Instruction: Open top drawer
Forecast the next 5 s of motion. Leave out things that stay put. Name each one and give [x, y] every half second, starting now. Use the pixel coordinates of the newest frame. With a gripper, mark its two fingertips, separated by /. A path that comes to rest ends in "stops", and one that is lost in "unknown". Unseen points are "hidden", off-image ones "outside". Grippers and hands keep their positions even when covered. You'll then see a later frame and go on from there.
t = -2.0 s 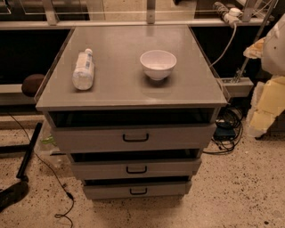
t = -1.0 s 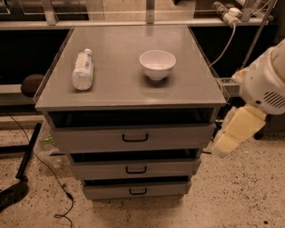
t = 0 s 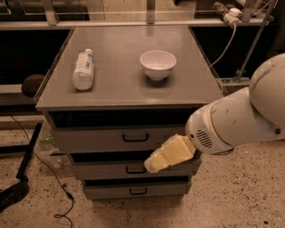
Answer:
robot gripper with yellow fingers: [151, 170]/[147, 164] [149, 172]/[145, 166] [140, 176]/[136, 170] [133, 166]/[129, 159] [126, 155]/[122, 149] [119, 148]/[115, 141] [112, 147]/[108, 140] [114, 142]/[111, 136] [118, 133]/[116, 127] [122, 125]/[119, 120] [125, 124]/[122, 118]

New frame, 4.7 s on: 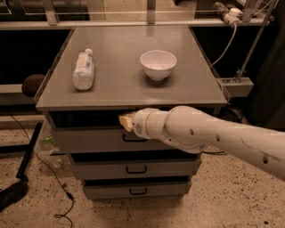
gray drawer with black handle: [134, 135] [134, 135] [134, 135] [134, 135] [135, 137] [134, 139] [135, 141] [135, 143] [135, 145] [135, 149] [135, 150]
robot gripper with yellow fingers: [124, 122]/[121, 117] [126, 124]/[123, 119] [127, 125]/[124, 120] [127, 126]/[124, 121] [128, 128]/[126, 123] [129, 130]/[126, 125] [130, 133]/[128, 128] [132, 135]/[129, 130] [132, 137]/[130, 132] [134, 141]/[131, 136] [134, 143]/[131, 138]

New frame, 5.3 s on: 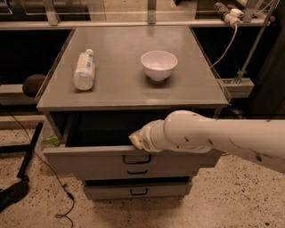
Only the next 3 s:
gray drawer with black handle: [135, 150] [135, 154] [135, 160] [136, 163] [136, 166] [136, 170] [136, 179]
robot gripper with yellow fingers: [134, 144]/[131, 138] [135, 150]/[132, 145] [140, 159]/[138, 153] [142, 163]/[139, 158] [145, 167]/[142, 162] [146, 174]/[143, 169] [142, 189]/[138, 184]

